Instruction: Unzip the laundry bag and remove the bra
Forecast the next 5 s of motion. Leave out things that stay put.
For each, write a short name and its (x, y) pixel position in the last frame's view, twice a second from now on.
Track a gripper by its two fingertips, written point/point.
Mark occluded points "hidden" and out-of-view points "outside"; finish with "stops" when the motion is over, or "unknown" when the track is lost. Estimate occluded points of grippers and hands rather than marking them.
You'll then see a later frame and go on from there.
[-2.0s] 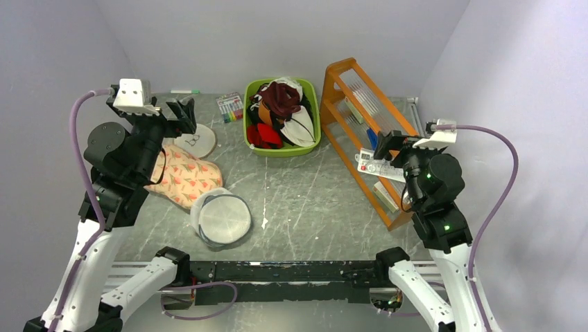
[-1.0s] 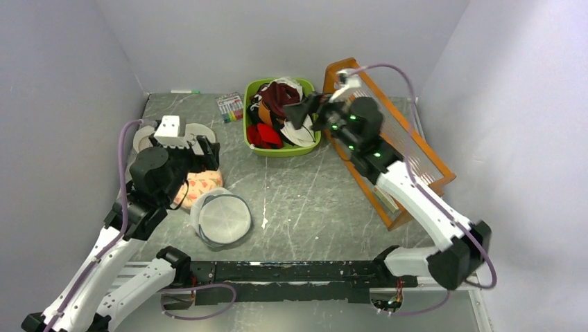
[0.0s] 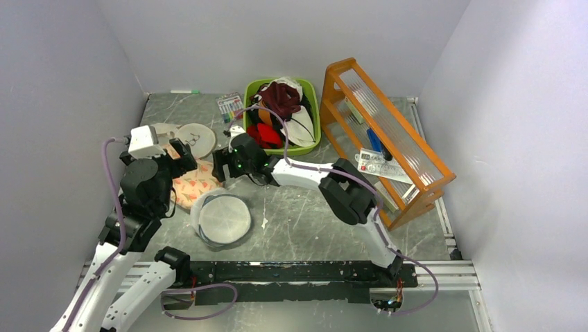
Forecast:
peach floral laundry bag: (181, 176) (176, 176) (171, 169) (209, 146) (265, 184) (278, 195) (278, 195) (274, 192) stops
round white mesh bag with grey trim: (220, 218) (220, 218) (220, 218) (220, 218) (220, 218) (220, 218) (209, 220) (196, 223) stops
robot's left gripper: (157, 152)/(187, 144) (160, 149)/(189, 142) (161, 149)/(190, 142) (165, 147)/(194, 141) (194, 147)/(220, 147) (244, 179)/(264, 179) (242, 211)/(264, 206) (230, 199)/(250, 190) (247, 173)/(269, 176) (269, 182)/(281, 204) (281, 204)/(282, 229)
robot's right gripper: (213, 174)/(232, 166) (207, 182)/(214, 180) (191, 168)/(192, 167) (238, 144)/(239, 143) (295, 183)/(296, 183) (311, 200)/(313, 200) (308, 198)/(310, 198) (304, 194)/(308, 194) (293, 184)/(315, 181) (313, 172)/(338, 171) (320, 173)/(345, 171)

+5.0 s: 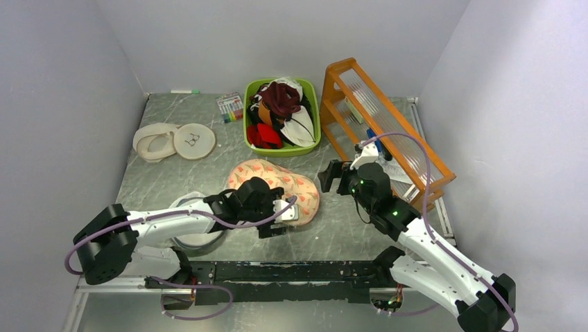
robot's left gripper: (281, 204)/(282, 229) (284, 202)/(285, 225) (281, 202)/(283, 207) (285, 196)/(285, 196) (284, 196)/(284, 196) (283, 191)/(283, 191) (282, 190)/(282, 190) (282, 188)/(282, 188) (283, 188)/(283, 188) (283, 188)/(283, 188) (280, 180)/(290, 198)
robot's right gripper: (320, 173)/(345, 171) (323, 173)/(349, 172) (317, 184)/(341, 181) (300, 203)/(309, 200) (296, 204)/(299, 203) (293, 201)/(298, 199) (290, 197)/(299, 194) (287, 193)/(294, 191) (296, 192)/(297, 191) (305, 186)/(306, 186) (305, 187)/(306, 186)

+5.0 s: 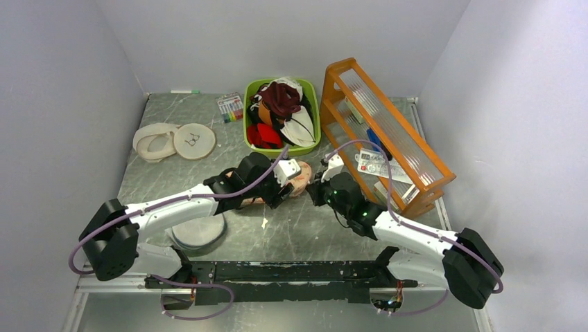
robot's left gripper: (280, 181)/(289, 196) (287, 180)/(295, 199) (288, 187)/(292, 196) (290, 191)/(290, 191) (293, 193)/(293, 193) (292, 191)/(295, 201) (290, 187)/(297, 208) (289, 188)/(294, 200) (292, 195)/(292, 195) (296, 200)/(296, 200) (296, 201)/(298, 215)
robot's right gripper: (306, 186)/(307, 186) (294, 195)/(294, 195) (292, 197)/(293, 196) (295, 193)/(295, 193) (307, 184)/(308, 184) (310, 182)/(311, 182) (294, 196)/(295, 196) (292, 198)/(293, 198) (295, 195)/(295, 195) (305, 189)/(306, 189) (303, 190)/(304, 190)

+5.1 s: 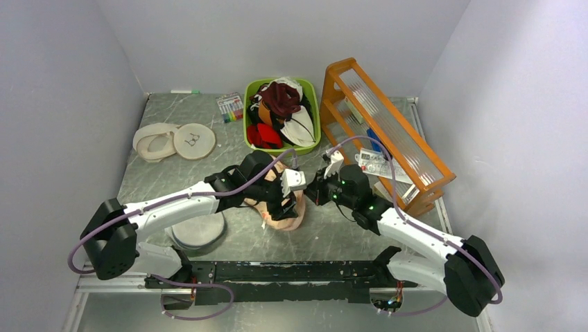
peach floral laundry bag: (274, 195) (267, 202) (266, 201) (267, 199) (270, 198) (279, 197) (285, 198) stops
robot's left gripper: (295, 198)/(298, 216) (291, 187)/(298, 207) (290, 189)/(296, 205) (293, 197)/(294, 200) (294, 199)/(294, 199) (296, 201)/(296, 201) (296, 194)/(298, 212) (293, 187)/(299, 209) (292, 191)/(296, 202) (293, 195)/(293, 195) (293, 192)/(293, 192)
robot's right gripper: (302, 189)/(302, 189) (290, 203)/(291, 202) (291, 202)/(292, 201) (294, 200)/(294, 200) (296, 197)/(297, 197) (301, 191)/(301, 191) (300, 189)/(301, 189) (293, 194)/(293, 193) (294, 194)/(294, 194) (297, 195)/(298, 195) (305, 186)/(306, 186)

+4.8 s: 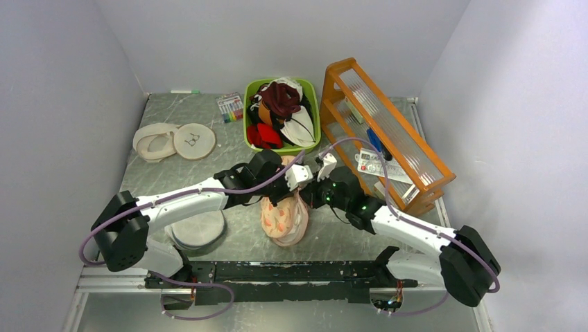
peach floral laundry bag: (285, 201) (288, 202) (286, 202) (281, 203) (280, 201) (279, 199) (276, 197) (270, 201) (266, 203) stops
robot's left gripper: (293, 194)/(293, 194) (292, 192)/(292, 192) (292, 183)/(298, 208) (291, 186)/(299, 207) (289, 188)/(289, 188) (291, 193)/(291, 193) (281, 186)/(282, 188) (289, 184)/(294, 204) (293, 191)/(297, 203) (293, 194)/(293, 194) (291, 196)/(292, 196)
robot's right gripper: (299, 192)/(299, 192) (308, 184)/(308, 184) (305, 185)/(306, 185) (296, 190)/(297, 190) (300, 189)/(300, 189) (313, 179)/(314, 179) (310, 182)/(310, 182) (303, 192)/(303, 192) (299, 196)/(299, 196) (302, 194)/(302, 194) (313, 187)/(314, 187)

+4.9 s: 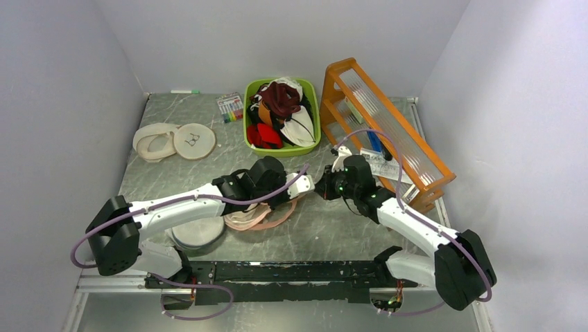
robot's left gripper: (292, 196)/(292, 196) (293, 190)/(297, 211) (299, 188)/(309, 205) (301, 193)/(302, 194) (289, 197)/(289, 197) (283, 196)/(283, 196) (283, 198)/(283, 198) (294, 199)/(294, 200) (287, 193)/(298, 213) (224, 118)/(247, 124) (194, 121)/(218, 120)
robot's right gripper: (314, 187)/(314, 187) (310, 187)/(311, 186) (307, 189)/(308, 188) (306, 191)/(307, 191) (305, 191)/(305, 191) (299, 185)/(300, 185) (289, 183)/(289, 182) (312, 182)/(325, 181) (307, 181)/(329, 176) (280, 209)/(299, 194) (258, 225)/(274, 205)

